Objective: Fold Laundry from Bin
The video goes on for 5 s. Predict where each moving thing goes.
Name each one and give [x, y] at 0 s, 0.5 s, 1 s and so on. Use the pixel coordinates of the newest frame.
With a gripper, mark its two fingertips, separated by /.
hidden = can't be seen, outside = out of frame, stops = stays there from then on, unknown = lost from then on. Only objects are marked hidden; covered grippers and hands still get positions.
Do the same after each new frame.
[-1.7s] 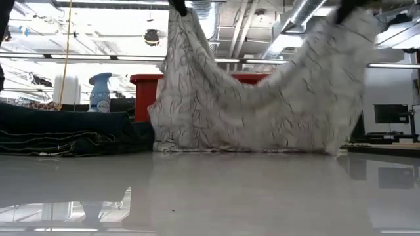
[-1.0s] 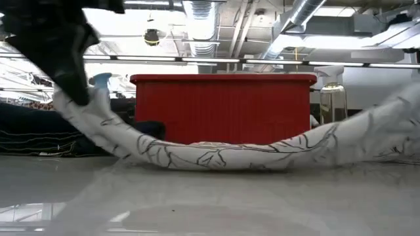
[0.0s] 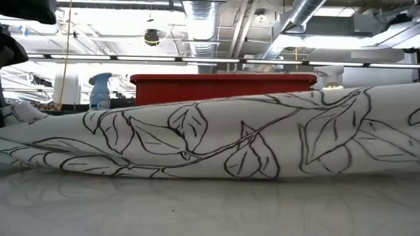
white towel with black leaf pattern: [240, 134] [229, 155] [220, 172] [220, 172] [220, 172] [220, 172] [220, 172] [220, 171] [219, 170] [219, 171] [214, 170]
robot's left gripper: outside outside outside [93, 105]/[56, 89] [126, 113]/[88, 107] [127, 133]/[90, 130] [117, 164]/[82, 170] [99, 160]/[96, 160] [97, 150]/[96, 150] [97, 150]/[87, 150] [99, 146]/[95, 146]

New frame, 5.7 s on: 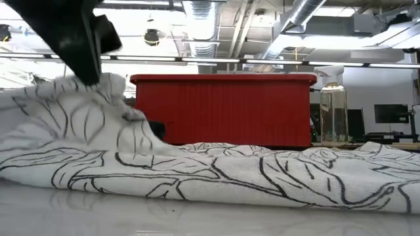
white towel with black leaf pattern: [200, 165] [184, 146] stops
robot's left gripper: [95, 83]/[95, 82] [46, 41]/[46, 41] [50, 42]/[50, 42] [51, 42]/[51, 42] [50, 46]/[50, 46] [52, 48]/[52, 48] [57, 49]/[57, 49] [63, 49]/[63, 49] stops

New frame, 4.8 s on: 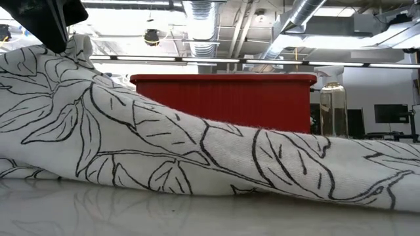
white towel with black leaf pattern: [186, 147] [188, 146] [201, 129] [206, 131] [210, 136] [207, 147] [208, 155] [210, 157] stops
robot's left gripper: [63, 49]/[63, 49] [68, 49]/[68, 49] [63, 38]/[63, 38] [81, 53]/[81, 53] [67, 89]/[67, 89] [81, 90]/[81, 90] [81, 90]/[80, 90] [88, 106]/[87, 104] [102, 139]/[99, 136] [98, 130]/[97, 126] [94, 139]/[93, 134]

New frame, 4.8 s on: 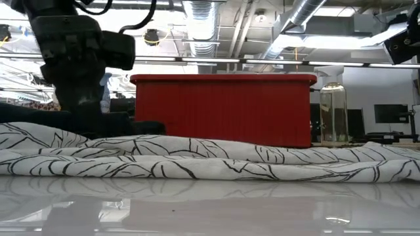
robot's left gripper: [100, 133]/[100, 128] [89, 142]/[89, 140] [92, 140]/[92, 140] [83, 143]/[83, 140] [65, 153]/[66, 148] [70, 150]/[71, 150] [110, 129]/[102, 125] [119, 144]/[101, 141] [118, 159]/[98, 158] [115, 154]/[104, 153] [105, 148]/[105, 148]

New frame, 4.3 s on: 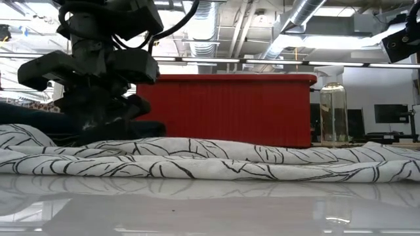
robot's left gripper: [118, 154]/[103, 153] [108, 153]/[105, 153] [113, 133]/[113, 133] [111, 131]/[111, 131] [111, 132]/[111, 132] [118, 126]/[116, 126] [166, 69]/[164, 63] [102, 134]/[101, 133] [59, 172]/[58, 172] [64, 170]/[63, 170] [72, 167]/[71, 166]

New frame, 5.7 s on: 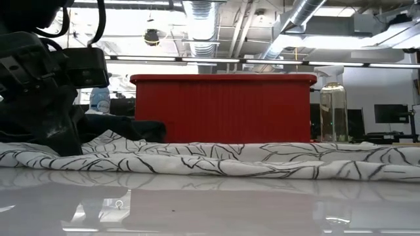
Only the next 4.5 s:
robot's left gripper: [72, 167]/[71, 166] [69, 169]/[68, 168] [44, 173]/[42, 172] [34, 174]/[32, 174] [37, 173]/[35, 173] [37, 174]/[35, 173] [35, 174]/[33, 174] [32, 175]/[30, 175] [31, 161]/[28, 160] [6, 155]/[3, 153]
robot's right gripper: outside outside outside outside outside outside outside outside [405, 110]/outside [370, 136]/[391, 130]

